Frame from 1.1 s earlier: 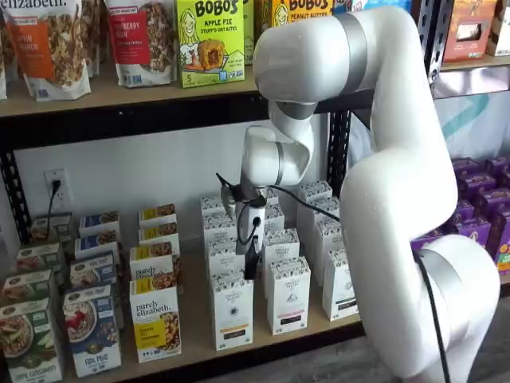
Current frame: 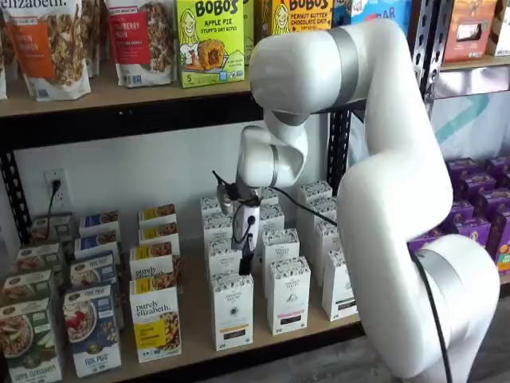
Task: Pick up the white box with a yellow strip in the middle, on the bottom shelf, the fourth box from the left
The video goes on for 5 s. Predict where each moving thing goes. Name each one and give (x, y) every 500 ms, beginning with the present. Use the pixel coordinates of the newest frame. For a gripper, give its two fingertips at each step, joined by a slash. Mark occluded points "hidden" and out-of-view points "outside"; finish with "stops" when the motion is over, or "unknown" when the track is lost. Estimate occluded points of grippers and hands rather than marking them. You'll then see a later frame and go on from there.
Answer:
gripper: (244, 271)/(236, 249) (242, 273)/(235, 251) (242, 278)/(235, 256) (242, 283)/(235, 261) (242, 289)/(235, 268) (242, 296)/(235, 274) (241, 298)/(235, 276) (240, 297)/(235, 278) (240, 296)/(234, 279) stops

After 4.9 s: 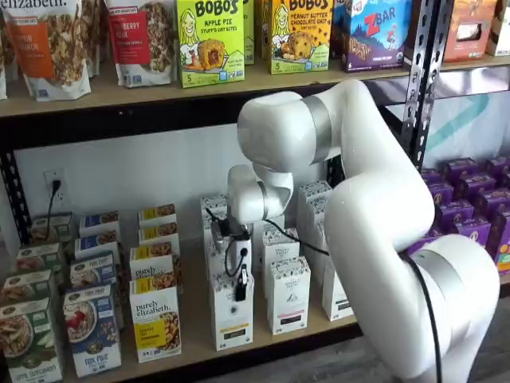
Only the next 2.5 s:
white box with yellow strip: (233, 310) (233, 312) (234, 318) (237, 324) (240, 325) (242, 326)
gripper: (240, 294)/(236, 281) (241, 294)/(237, 283) (241, 299)/(237, 287) (244, 305)/(240, 293) (249, 312)/(245, 298) (251, 308)/(247, 295)

